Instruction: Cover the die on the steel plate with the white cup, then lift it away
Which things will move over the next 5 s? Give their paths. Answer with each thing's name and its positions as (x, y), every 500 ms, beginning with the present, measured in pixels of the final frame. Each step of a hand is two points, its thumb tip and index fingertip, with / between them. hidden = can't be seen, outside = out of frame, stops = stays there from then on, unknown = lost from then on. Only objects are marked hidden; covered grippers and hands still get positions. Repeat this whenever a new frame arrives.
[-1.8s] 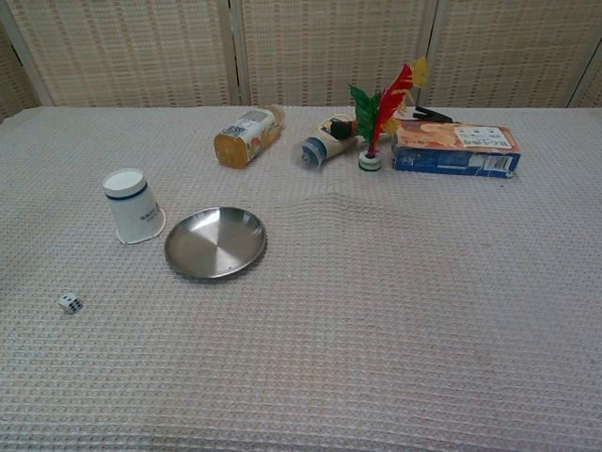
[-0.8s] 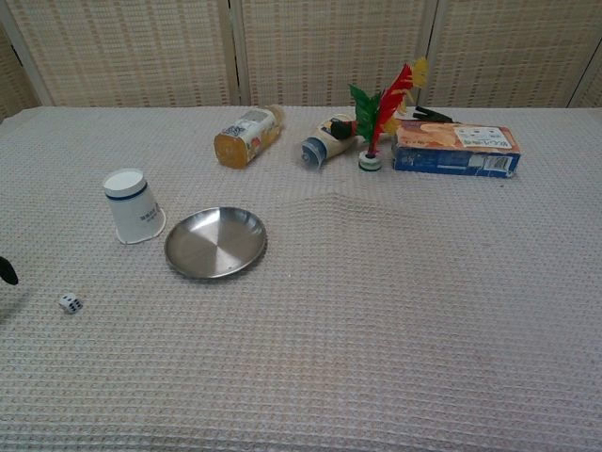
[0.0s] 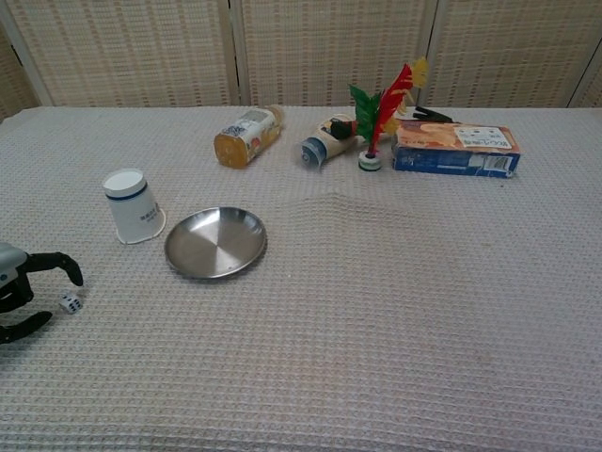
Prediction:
white die: (71, 303) (71, 303) (65, 297) (135, 246) (194, 246) (213, 252) stops
white paper cup: (134, 207) (134, 207) (134, 207) (134, 207) (134, 207) (134, 207) (134, 207) (134, 207) (133, 208) (133, 205) (148, 204)
robot hand: (51, 315)/(81, 284) (63, 318)/(81, 299) (66, 308)/(75, 292) (136, 256)/(144, 242) (185, 250)/(207, 226) (150, 211)/(182, 155) (90, 211)/(124, 145) (100, 207)/(134, 149) (112, 209)/(142, 167) (115, 207)/(141, 170) (128, 207)/(157, 166)

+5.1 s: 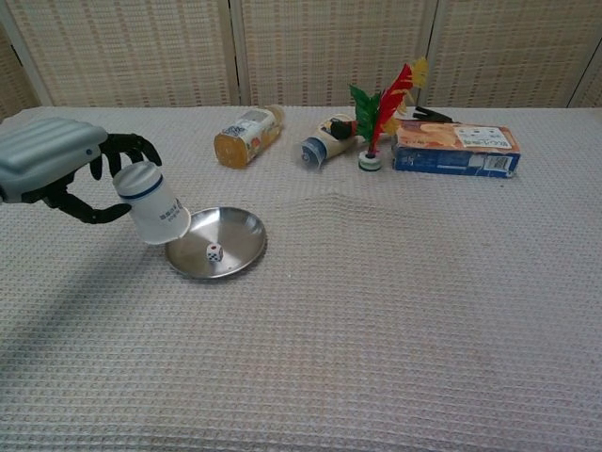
white die: (214, 252) hidden hidden hidden hidden hidden hidden hidden hidden hidden (194, 237)
white paper cup: (151, 204) (190, 229) (201, 233) (194, 217) (191, 221) (189, 220) (184, 216) (189, 222) (190, 223) (175, 213) (127, 208)
round steel plate: (215, 243) (215, 243) (215, 243) (209, 242) (208, 241) (203, 235) (197, 236) (197, 241) (196, 243) (189, 237) (189, 237)
robot hand: (131, 207)/(161, 165) (169, 232)/(201, 189) (183, 235)/(214, 195) (177, 220)/(205, 181) (174, 224)/(202, 186) (172, 222)/(201, 184) (168, 219)/(195, 181) (172, 224)/(201, 186) (174, 225)/(202, 187) (159, 216)/(187, 179) (108, 212)/(138, 172)

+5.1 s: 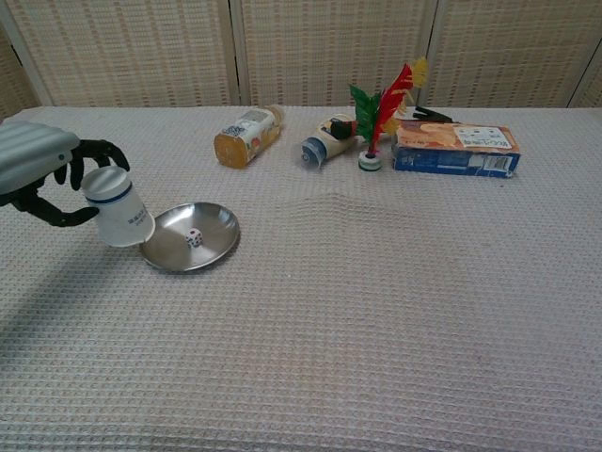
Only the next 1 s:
white paper cup: (118, 207) (72, 226) (72, 236)
robot hand: (98, 211)/(128, 170) (52, 230)/(80, 190) (41, 241)/(83, 174)

